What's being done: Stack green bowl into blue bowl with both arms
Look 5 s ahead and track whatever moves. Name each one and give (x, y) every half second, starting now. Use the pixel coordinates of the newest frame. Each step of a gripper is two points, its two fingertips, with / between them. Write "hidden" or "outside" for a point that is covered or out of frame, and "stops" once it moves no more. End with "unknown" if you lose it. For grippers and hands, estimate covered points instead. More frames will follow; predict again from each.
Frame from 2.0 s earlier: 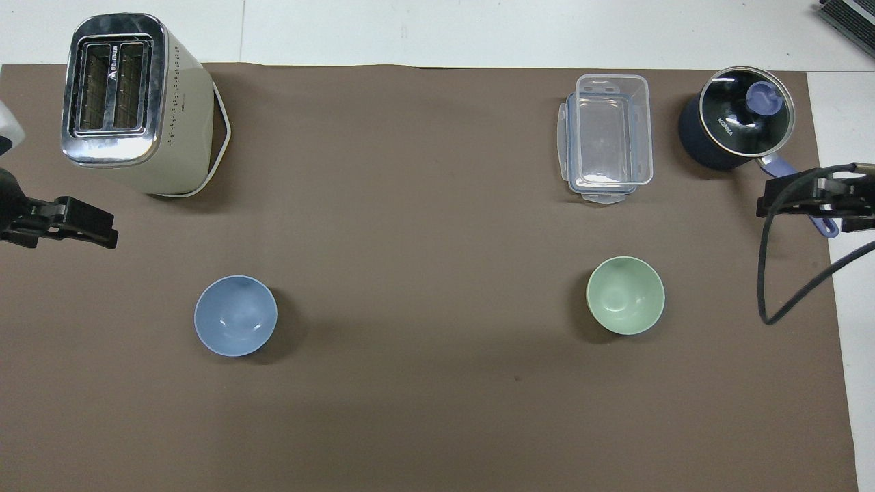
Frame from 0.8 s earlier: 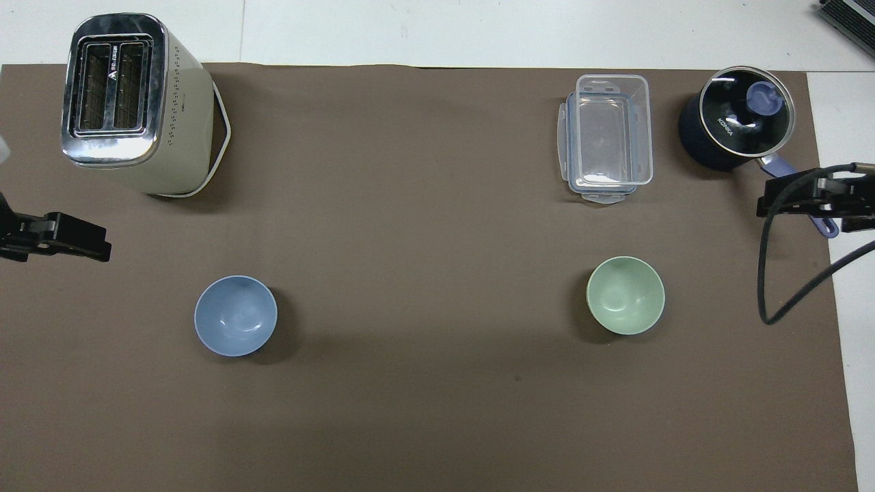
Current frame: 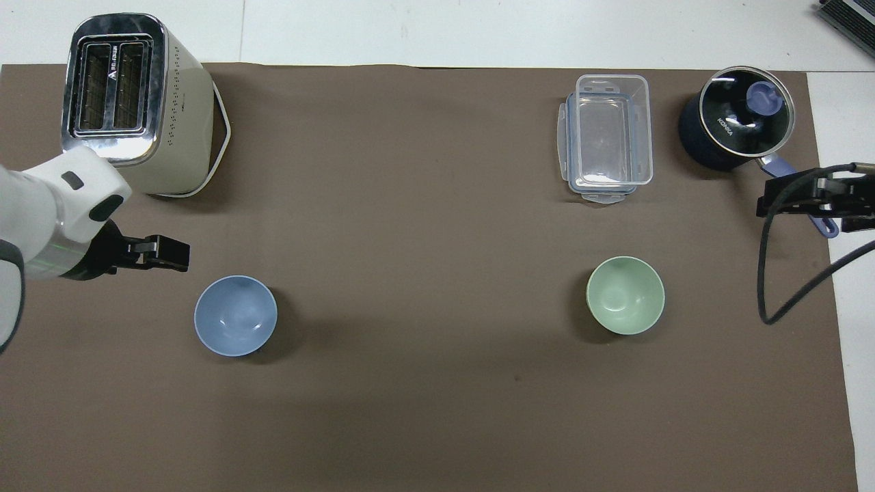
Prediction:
blue bowl: (235, 316) (235, 316) (235, 316) (235, 316) (235, 316) (238, 305) (224, 284) (242, 275) (314, 282) (381, 295) (412, 312)
robot's left gripper: (183, 264)/(116, 267) (196, 289)/(135, 291) (198, 307)/(142, 310) (220, 310)/(170, 315) (219, 313)/(199, 316) (209, 310)/(206, 311) (191, 290)/(188, 291) (198, 280)/(195, 280) (277, 291)/(274, 292) (345, 302)/(343, 303) (379, 316)/(376, 316)

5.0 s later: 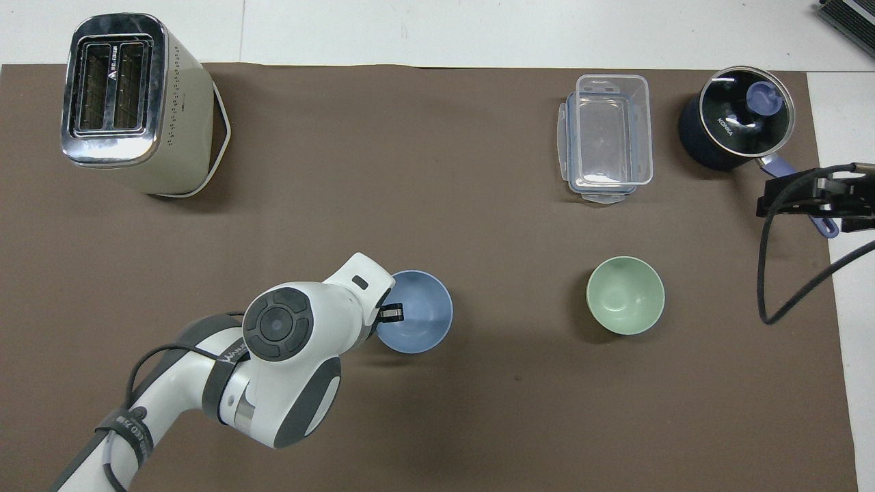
robot's left gripper: (378, 316)/(376, 316) (386, 326)/(367, 328) (382, 299)/(331, 308) (326, 264)/(269, 276) (232, 237)/(173, 248) (120, 230)/(52, 233) (89, 222)/(11, 221) (82, 208)/(2, 208) (80, 207)/(0, 209) stops
robot's right gripper: (843, 223)/(762, 209) (843, 223)/(762, 209) (843, 223)/(762, 209) (843, 223)/(762, 209) (843, 223)/(762, 209) (843, 223)/(762, 209) (843, 223)/(762, 209) (840, 236)/(759, 222) (828, 241)/(750, 227) (744, 263)/(683, 252) (695, 287)/(643, 279)

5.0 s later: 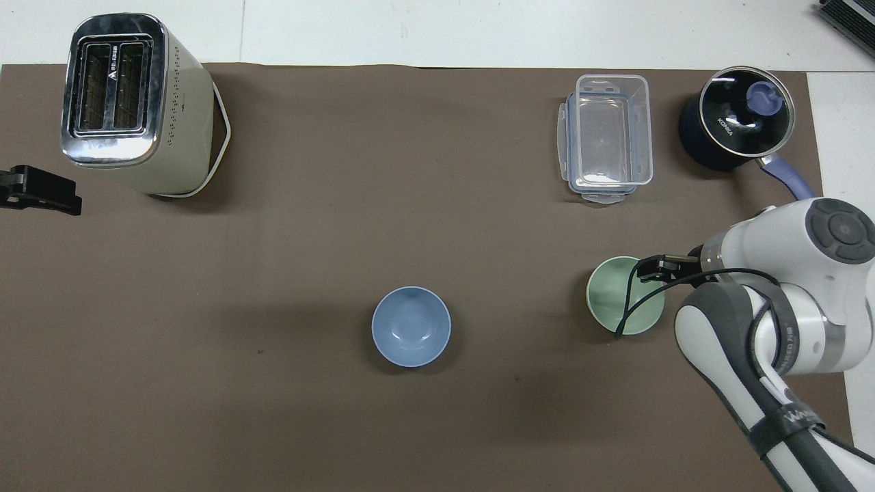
green bowl: (625, 295) (625, 295) (625, 295) (617, 301) (569, 308) (481, 325) (436, 329) (422, 328) (413, 337) (411, 334) (410, 325)
robot's right gripper: (696, 287)/(644, 278) (685, 300)/(636, 296) (666, 310)/(643, 308) (658, 300)/(655, 300) (610, 308)/(607, 308) (518, 336)/(515, 335) (471, 333)/(469, 333) (460, 335)/(457, 335) (451, 347)/(448, 346) (450, 339)/(448, 339) (449, 333)/(447, 332)

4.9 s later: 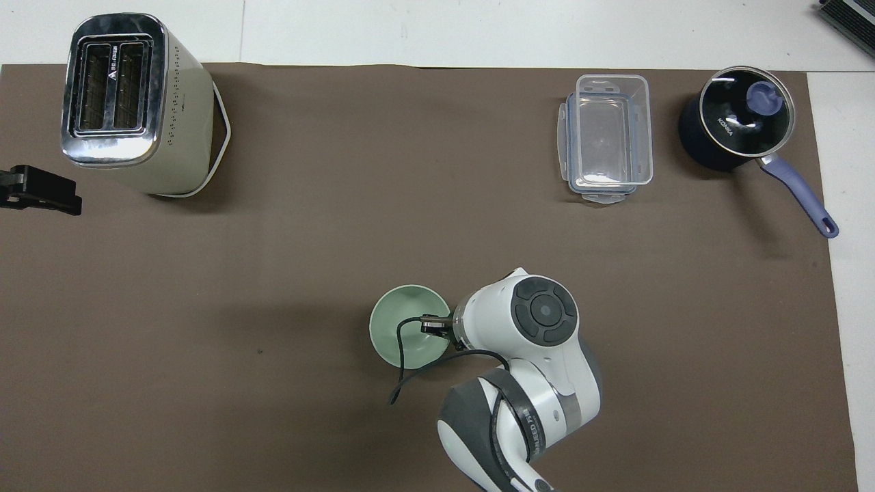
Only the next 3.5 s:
robot's right gripper: (449, 333)/(446, 333) (457, 332)/(440, 330) (487, 316)/(440, 308) (622, 258)/(563, 246) (791, 206)/(719, 192) (871, 230)/(786, 214) (866, 231)/(780, 216) (857, 229)/(772, 216)

